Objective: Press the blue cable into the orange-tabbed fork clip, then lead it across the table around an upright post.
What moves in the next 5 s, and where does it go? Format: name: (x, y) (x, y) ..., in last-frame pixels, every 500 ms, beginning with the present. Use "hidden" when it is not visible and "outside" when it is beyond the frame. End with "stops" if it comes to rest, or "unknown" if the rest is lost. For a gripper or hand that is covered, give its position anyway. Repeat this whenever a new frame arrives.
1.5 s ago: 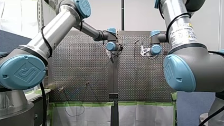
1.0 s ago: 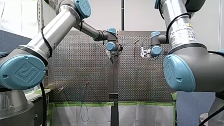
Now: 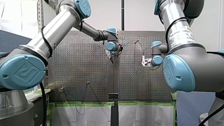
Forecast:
blue cable: (99, 80) (100, 78) (102, 76) (102, 73) (104, 70) (107, 68) (109, 66) (110, 65) stops
robot's left gripper: (121, 48) (121, 48) (121, 48) (121, 48) (121, 48) (121, 48) (121, 48) (121, 48) (121, 48) (121, 51) (121, 54)
robot's right gripper: (152, 63) (152, 67) (152, 73) (153, 78) (154, 85) (156, 87) (159, 91) (160, 94) stops

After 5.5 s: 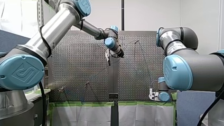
robot's left gripper: (122, 55) (122, 53) (124, 43) (126, 39) (128, 42) (126, 42) (126, 42) (126, 41) (123, 34) (120, 28) (117, 31)

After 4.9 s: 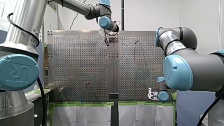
robot's left gripper: (117, 28) (119, 45) (118, 54) (116, 59) (113, 64) (110, 68) (107, 71) (103, 75) stops

